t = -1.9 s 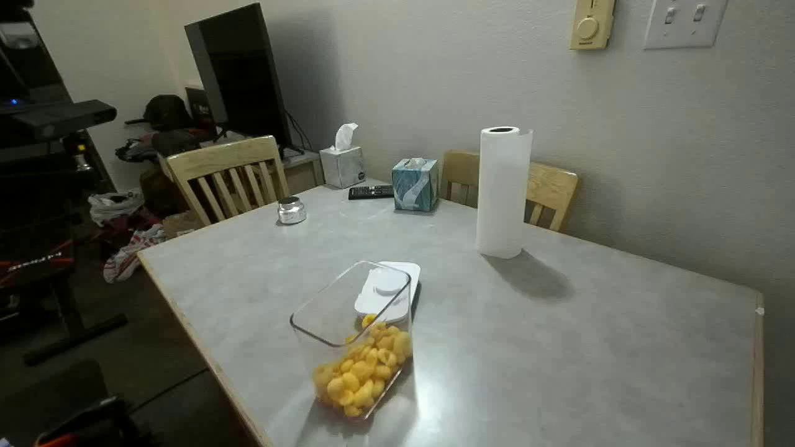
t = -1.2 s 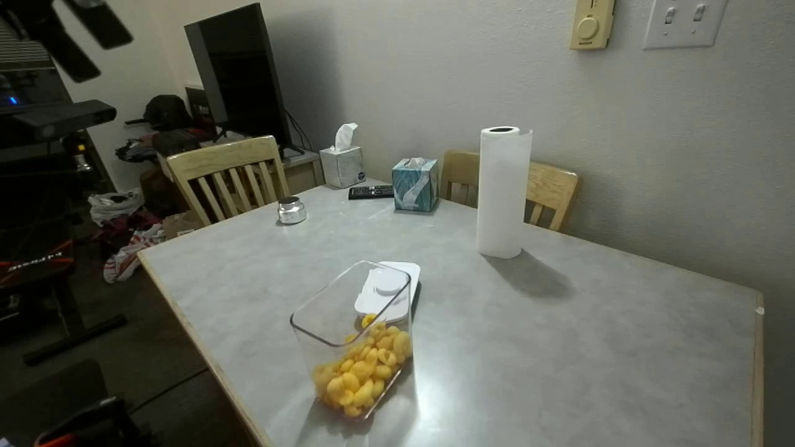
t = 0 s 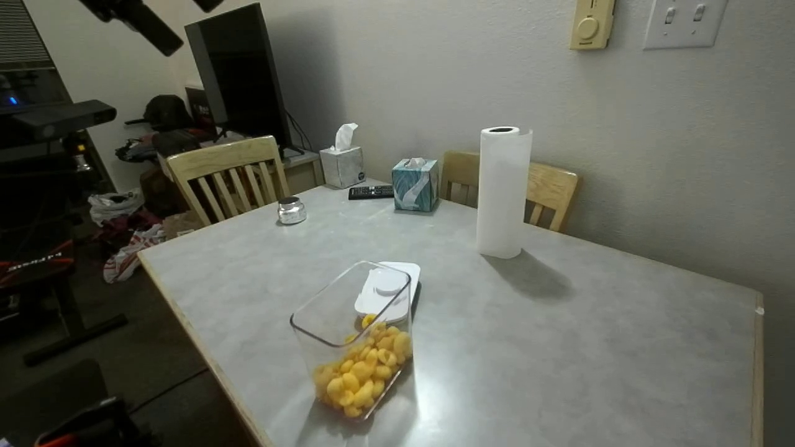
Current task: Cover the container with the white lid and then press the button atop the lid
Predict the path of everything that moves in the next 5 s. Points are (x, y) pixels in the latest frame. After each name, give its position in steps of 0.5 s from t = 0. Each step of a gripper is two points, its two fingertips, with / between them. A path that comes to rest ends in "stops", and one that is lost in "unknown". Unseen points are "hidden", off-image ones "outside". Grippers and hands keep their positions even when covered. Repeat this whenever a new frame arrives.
gripper: outside/(179, 43) (345, 78)/(283, 97) (375, 99)/(314, 109) (364, 104)/(302, 110) (332, 136)/(271, 125) (386, 202)/(328, 186) (382, 199)/(327, 182) (390, 214)/(339, 201) (393, 222)/(344, 210) (392, 246)/(345, 232) (414, 262)/(367, 251)

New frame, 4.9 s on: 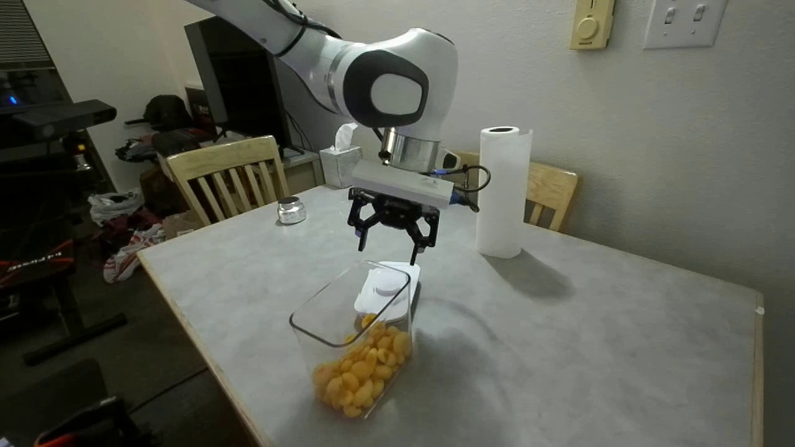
gripper: (411, 263)/(364, 251) (412, 261)/(366, 250) (406, 267)/(362, 255) (415, 267)/(373, 257) (406, 269)/(365, 259) (403, 266)/(362, 255) (397, 280)/(357, 266) (398, 284)/(359, 268) (401, 289)/(360, 276) (405, 291)/(362, 279) (410, 286)/(368, 276)

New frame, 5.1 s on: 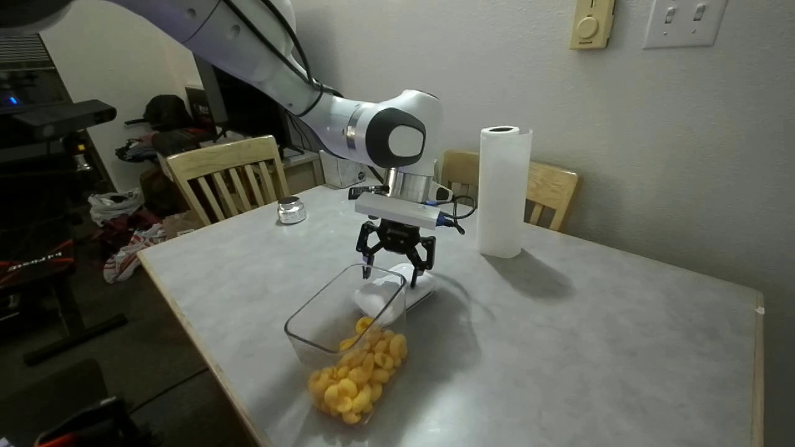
gripper: (411, 286)/(369, 275) (421, 281)/(382, 270) (426, 272)/(388, 263) (428, 266)/(390, 258) (420, 284)/(380, 274) (420, 294)/(380, 283) (422, 292)/(381, 281) (422, 288)/(385, 278) (415, 288)/(392, 282) (414, 287)/(392, 281) (408, 281)/(385, 277)

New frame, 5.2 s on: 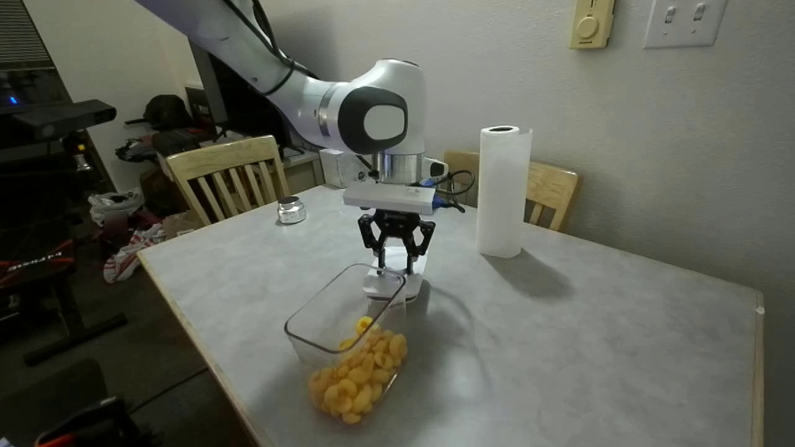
white lid with button: (395, 276) (390, 249) (388, 220) (390, 224) (390, 224) (374, 221) (353, 230) (354, 237) (365, 230) (364, 234) (347, 249)
gripper: (408, 272)/(383, 269) (405, 244)/(378, 242) (403, 214)/(375, 213) (402, 219)/(374, 218) (413, 221)/(384, 218) (389, 213)/(361, 206) (358, 230)/(334, 223) (363, 234)/(339, 227) (381, 224)/(357, 218) (379, 228)/(357, 221) (354, 243)/(334, 235)

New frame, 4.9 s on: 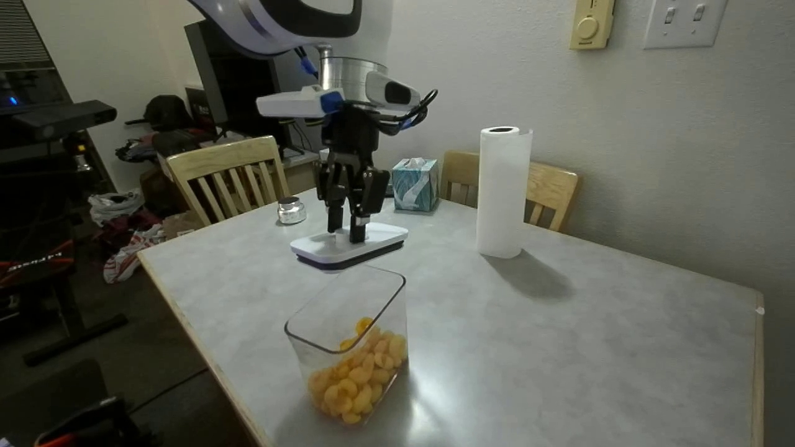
white lid with button: (349, 246) (346, 266) (360, 278) (365, 282) (368, 283) (369, 279) (373, 279) (375, 285) (366, 291) (336, 317) (317, 333)
clear container of yellow snacks: (350, 344) (351, 346) (354, 352) (357, 358) (359, 361) (359, 361) (360, 365) (363, 372) stops
gripper: (358, 240)/(337, 232) (353, 261)/(331, 252) (372, 277)/(347, 267) (379, 282)/(351, 273) (378, 281)/(351, 272) (379, 278)/(352, 269) (382, 274)/(356, 266) (390, 284)/(364, 273) (386, 283)/(360, 270) (336, 320)/(318, 298) (313, 345)/(297, 317)

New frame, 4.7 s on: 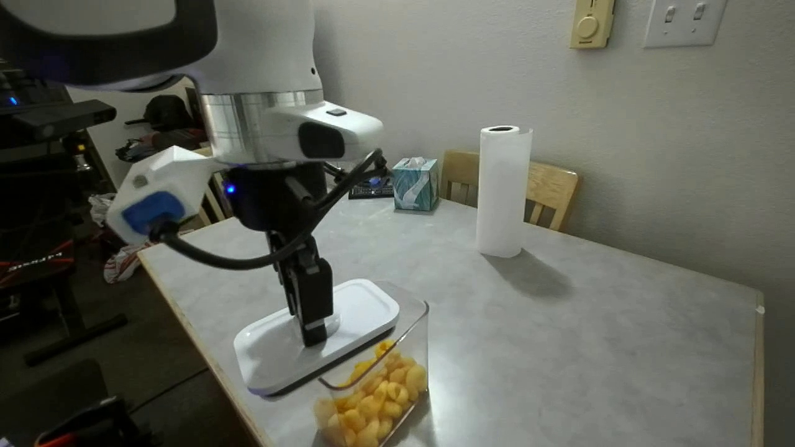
white lid with button: (316, 335) (319, 331) (322, 327) (343, 326) (353, 334) stops
gripper: (316, 339)/(301, 313) (314, 340)/(295, 312) (329, 332)/(303, 309) (359, 321)/(329, 301) (369, 329)/(338, 310) (370, 337)/(340, 316) (383, 339)/(335, 297) (382, 337)/(348, 302) (361, 324)/(352, 314) (347, 322)/(346, 321) (345, 312)/(344, 312)

